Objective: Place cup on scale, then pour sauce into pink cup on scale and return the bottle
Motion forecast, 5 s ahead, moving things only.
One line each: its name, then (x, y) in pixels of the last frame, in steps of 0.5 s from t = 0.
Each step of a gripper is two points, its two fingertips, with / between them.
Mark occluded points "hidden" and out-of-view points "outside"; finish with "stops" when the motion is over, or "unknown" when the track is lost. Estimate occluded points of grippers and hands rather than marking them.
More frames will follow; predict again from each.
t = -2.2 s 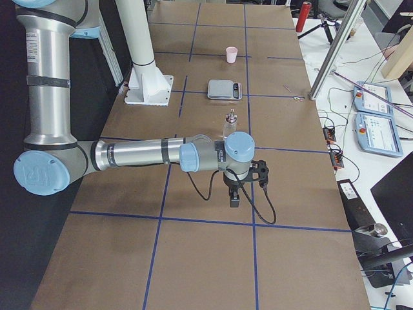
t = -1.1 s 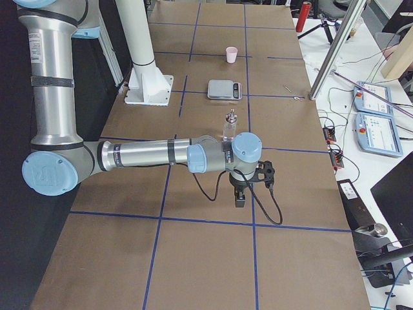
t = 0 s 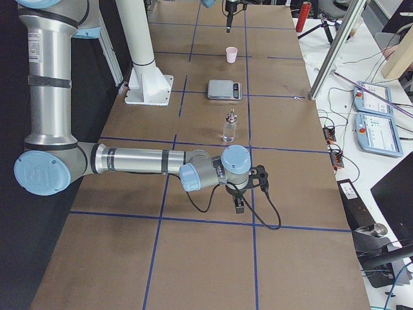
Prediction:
pink cup: (232, 55) (232, 55) (232, 55) (231, 55) (231, 55) (232, 64) (230, 70) (226, 76) (224, 79) stops
robot's left gripper: (230, 29)/(228, 33) (229, 41)/(228, 46) (230, 45)/(229, 51) (231, 49)/(230, 52) (231, 50)/(231, 50) (232, 56)/(232, 56) (229, 69)/(229, 69) (225, 73)/(225, 73) (224, 75)/(224, 75) (223, 73)/(223, 76) (225, 61)/(226, 63)
robot's right gripper: (234, 187)/(239, 208) (234, 187)/(238, 208) (233, 186)/(238, 208) (233, 186)/(237, 207) (233, 185)/(237, 206) (233, 180)/(236, 201) (232, 179)/(236, 199) (232, 179)/(235, 200) (232, 179)/(235, 200) (233, 177)/(237, 197) (235, 149)/(237, 169)

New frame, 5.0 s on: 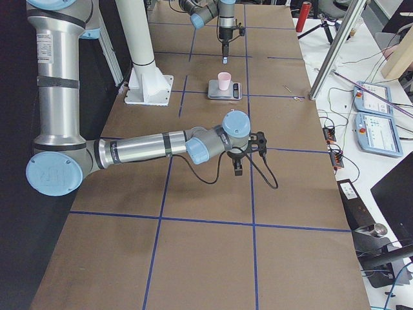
robot's left gripper: (225, 62)/(225, 64) (228, 52)/(228, 54) (232, 48)/(233, 50) (236, 44)/(236, 46) (239, 36)/(239, 39) (240, 32)/(239, 35) stops
robot's right gripper: (235, 151)/(238, 171) (233, 115)/(234, 133) (220, 104)/(222, 121) (206, 116)/(208, 130) (212, 118)/(212, 131) (216, 117)/(216, 130) (226, 117)/(226, 130) (232, 119)/(231, 131) (233, 120)/(232, 133) (234, 124)/(233, 136) (238, 126)/(237, 139)

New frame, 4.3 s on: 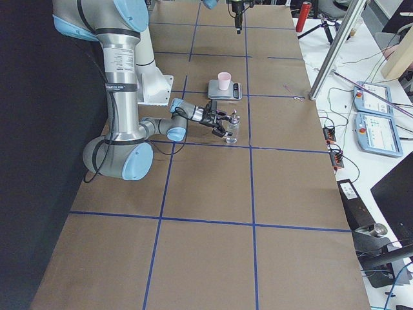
clear glass sauce bottle: (232, 128) (233, 128) (234, 128) (235, 124) (235, 114) (233, 103) (232, 93) (231, 90) (231, 88) stops
robot's right gripper: (233, 122)/(232, 135) (236, 125)/(236, 138) (239, 126)/(238, 138) (240, 125)/(240, 133) (241, 114)/(242, 121) (239, 111)/(241, 116) (236, 96)/(239, 96) (235, 92)/(238, 89) (235, 90)/(237, 84) (236, 89)/(237, 81) (237, 87)/(238, 77)

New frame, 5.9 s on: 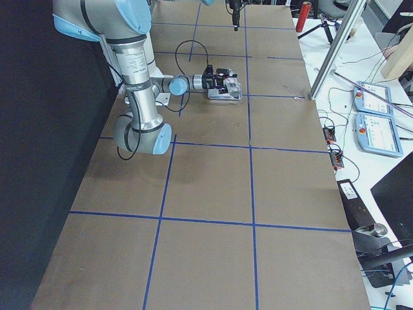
clear glass sauce bottle: (232, 85) (232, 85) (231, 83) (228, 83) (224, 87) (222, 97) (221, 111) (221, 124) (223, 127) (224, 128) (226, 129)
robot's right gripper: (238, 87)/(238, 77) (238, 87)/(238, 77) (237, 84)/(237, 75) (234, 85)/(234, 81) (230, 85)/(230, 89) (228, 96)/(228, 104) (226, 115)/(226, 124) (227, 122)/(228, 131) (229, 125)/(230, 134) (233, 129)/(234, 139) (235, 129)/(235, 138)

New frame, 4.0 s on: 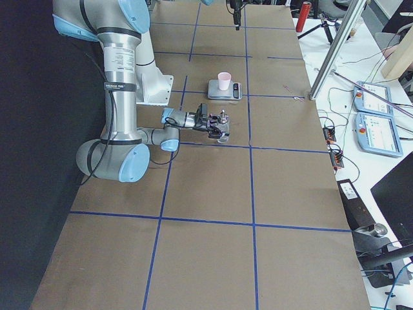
robot's right gripper: (229, 125)/(230, 134) (233, 129)/(234, 139) (235, 129)/(235, 138) (234, 128)/(234, 137) (233, 125)/(232, 134) (232, 126)/(231, 135) (229, 124)/(229, 137) (225, 122)/(225, 135) (218, 122)/(218, 135) (210, 123)/(210, 137) (205, 139)/(205, 154)

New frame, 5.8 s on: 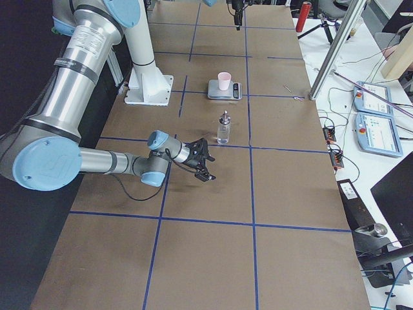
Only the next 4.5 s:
robot's left gripper: (241, 26)/(239, 31) (248, 10)/(245, 13) outside/(243, 3) outside/(237, 4) outside/(236, 2) outside/(234, 2) outside/(232, 2) stops
robot's right gripper: (215, 162)/(216, 179) (232, 184)/(234, 203) (239, 204)/(242, 226) (229, 204)/(232, 228) (226, 191)/(229, 214) (226, 188)/(229, 210) (220, 185)/(223, 207) (219, 192)/(222, 213) (218, 196)/(223, 217) (216, 193)/(223, 213)

